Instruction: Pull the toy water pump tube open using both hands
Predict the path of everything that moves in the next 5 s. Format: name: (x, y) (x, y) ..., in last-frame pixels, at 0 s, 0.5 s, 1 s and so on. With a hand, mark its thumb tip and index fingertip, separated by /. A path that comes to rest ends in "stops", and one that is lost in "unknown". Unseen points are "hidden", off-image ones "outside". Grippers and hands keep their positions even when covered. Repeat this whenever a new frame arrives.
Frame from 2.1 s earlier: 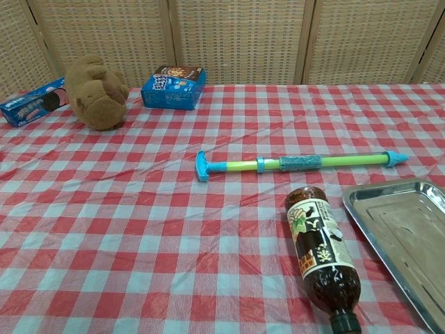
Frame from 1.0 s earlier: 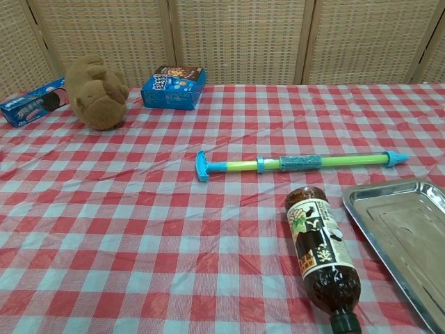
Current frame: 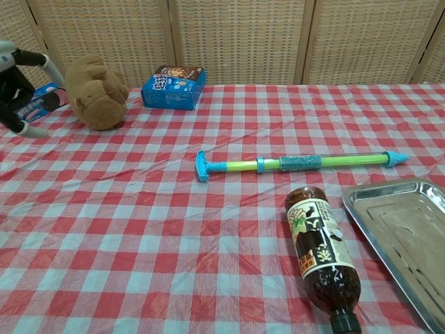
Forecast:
green and blue toy water pump tube: (301, 163) (301, 163) (301, 163) (301, 163) (301, 163) (301, 163) (301, 163) (303, 160) (283, 132) (232, 119) (198, 111)
left robot hand: (47, 134)/(63, 84) (121, 122)/(129, 92) (175, 135)/(183, 111) (204, 157)/(209, 136) (220, 173)/(225, 153) (227, 175)/(231, 159) (224, 179)/(227, 161) (218, 171)/(222, 154) (196, 145)/(198, 129) (140, 123)/(142, 104) (109, 106)/(109, 88)

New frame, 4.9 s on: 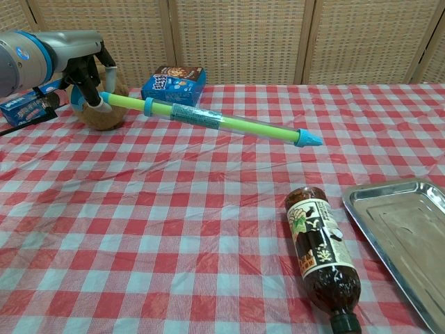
green and blue toy water pump tube: (197, 117) (201, 85) (202, 66) (216, 70) (229, 69) (231, 67) (230, 69) (227, 73) (234, 75) (239, 86) (239, 86)
left robot hand: (109, 110)/(109, 92) (110, 90)/(108, 71) (110, 74)/(107, 55) (122, 80)/(119, 61) (133, 81)/(130, 62) (133, 80)/(131, 61) (131, 80)/(129, 61) (129, 83)/(127, 64) (123, 88)/(119, 69) (97, 102)/(95, 83) (82, 105)/(78, 88)
right robot hand: outside (426, 98)/(410, 6) (379, 77)/(363, 22) (348, 81)/(339, 41) (341, 88)/(335, 53) (336, 88)/(332, 54) (335, 90)/(332, 59) (337, 90)/(339, 65) (356, 90)/(359, 66) (391, 96)/(396, 72) (409, 93)/(413, 68)

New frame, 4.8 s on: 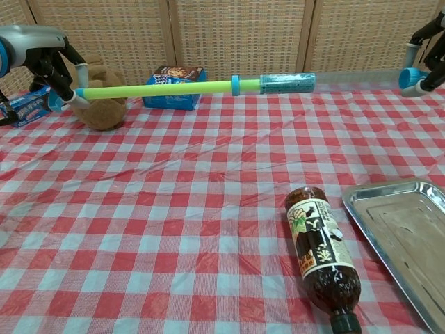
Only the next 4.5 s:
green and blue toy water pump tube: (239, 86) (240, 86) (244, 86) (217, 122) (216, 157) (219, 159) stops
left robot hand: (88, 105)/(83, 87) (74, 106)/(70, 88) (73, 106)/(69, 88) (66, 118)/(66, 104) (65, 116)/(77, 94) (44, 121)/(56, 63) outside outside outside outside
right robot hand: (403, 93)/(406, 68) (418, 93)/(423, 69) (428, 89)/(432, 65) (429, 111)/(427, 81) (428, 127)/(415, 81) outside outside outside outside outside

